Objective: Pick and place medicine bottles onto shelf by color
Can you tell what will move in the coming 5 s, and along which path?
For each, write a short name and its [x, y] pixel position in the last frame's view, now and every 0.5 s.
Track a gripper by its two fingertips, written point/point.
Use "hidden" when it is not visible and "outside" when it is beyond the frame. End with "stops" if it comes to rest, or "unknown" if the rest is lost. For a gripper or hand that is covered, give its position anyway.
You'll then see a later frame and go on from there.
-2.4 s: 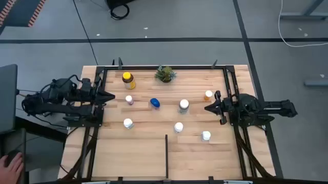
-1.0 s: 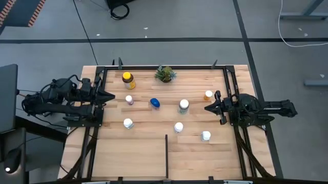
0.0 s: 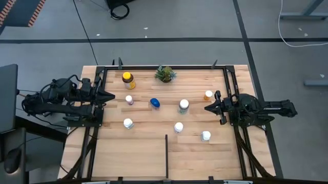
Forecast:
robot's left gripper: [116, 96]/[116, 98] [116, 96]/[116, 98] [120, 85]/[120, 86] [136, 83]/[136, 84] [138, 83]/[138, 84] [135, 80]/[135, 81] [134, 82]/[133, 83] [133, 77]/[135, 80] [118, 70]/[126, 74] [119, 74]/[128, 79] [121, 71]/[130, 77]
robot's right gripper: [204, 108]/[204, 108] [204, 109]/[204, 108] [204, 109]/[204, 108] [204, 104]/[204, 103] [212, 86]/[212, 86] [195, 67]/[195, 66] [177, 70]/[178, 69] [182, 92]/[183, 92] [181, 96]/[183, 93] [179, 98]/[184, 91] [179, 97]/[184, 91]

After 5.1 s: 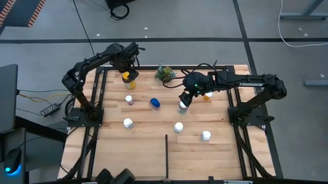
brown bottle with yellow cap: [129, 80] [129, 81] [129, 82] [128, 83] [122, 87] [129, 102] [140, 121] [137, 137] [123, 153] [107, 165] [100, 167]
robot's left gripper: [122, 72]/[131, 78] [123, 73]/[132, 79] [124, 75]/[129, 79] [123, 76]/[127, 80] [113, 81]/[118, 86] [119, 95]/[123, 101] [136, 112]/[138, 120] [135, 129]/[137, 137] [119, 144]/[122, 152] [101, 156]/[103, 166] [94, 163]/[94, 174]
robot's right gripper: [179, 97]/[184, 91] [179, 97]/[185, 91] [179, 97]/[185, 91] [179, 97]/[185, 91] [180, 97]/[185, 90] [181, 97]/[186, 90] [191, 102]/[197, 97] [191, 114]/[198, 109] [192, 125]/[198, 117] [195, 130]/[200, 122] [193, 126]/[199, 120]

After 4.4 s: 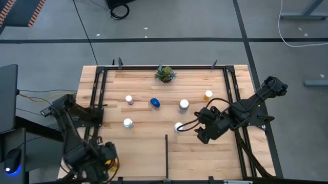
brown bottle with yellow cap: [109, 165] [100, 167] stops
robot's left gripper: [104, 156]/[106, 166] [95, 163]/[95, 174] [94, 162]/[94, 173] [93, 162]/[92, 176] [118, 153]/[122, 167] [131, 124]/[135, 134] [125, 113]/[130, 123] [124, 114]/[130, 124] [125, 115]/[132, 124] [123, 118]/[130, 127] [125, 119]/[132, 127]
robot's right gripper: [195, 131]/[199, 122] [193, 127]/[199, 120] [193, 126]/[199, 120] [194, 129]/[200, 121] [196, 129]/[200, 120] [205, 118]/[208, 109] [205, 109]/[211, 101] stops

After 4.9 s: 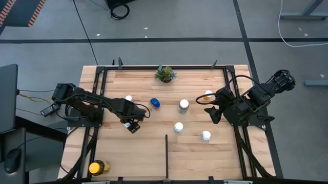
robot's left gripper: [125, 119]/[132, 127] [127, 121]/[130, 125] [123, 123]/[126, 128] [115, 141]/[117, 148] [104, 143]/[104, 150] [104, 143]/[104, 150] [102, 142]/[102, 149] [99, 143]/[98, 152] [100, 141]/[99, 150] [105, 143]/[104, 150] [115, 136]/[116, 143]

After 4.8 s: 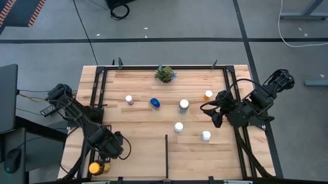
small pink bottle with white cap: [130, 100] [130, 100] [130, 100] [130, 100] [130, 100] [130, 100] [128, 102] [130, 101] [130, 101] [130, 101] [130, 109]
robot's left gripper: [107, 144]/[107, 151] [120, 114]/[123, 119] [122, 88]/[128, 96] [124, 88]/[130, 96] [124, 91]/[129, 100] [128, 92]/[133, 101] [125, 97]/[130, 106] [129, 95]/[134, 104] stops
robot's right gripper: [204, 112]/[208, 104] [203, 111]/[208, 104] [202, 107]/[208, 102] [197, 112]/[204, 107] [197, 116]/[204, 112] stops

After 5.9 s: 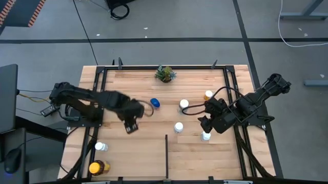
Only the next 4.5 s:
robot's left gripper: [130, 119]/[133, 124] [118, 144]/[121, 150] [113, 144]/[117, 151] [115, 142]/[118, 149] [118, 152]/[121, 159] [117, 159]/[117, 166] [115, 163]/[114, 171] [115, 162]/[115, 171] [115, 164]/[114, 174] [113, 163]/[113, 173]
robot's right gripper: [198, 119]/[204, 112] [199, 120]/[204, 111] [200, 122]/[204, 113] [200, 123]/[205, 114] [201, 124]/[205, 115] stops

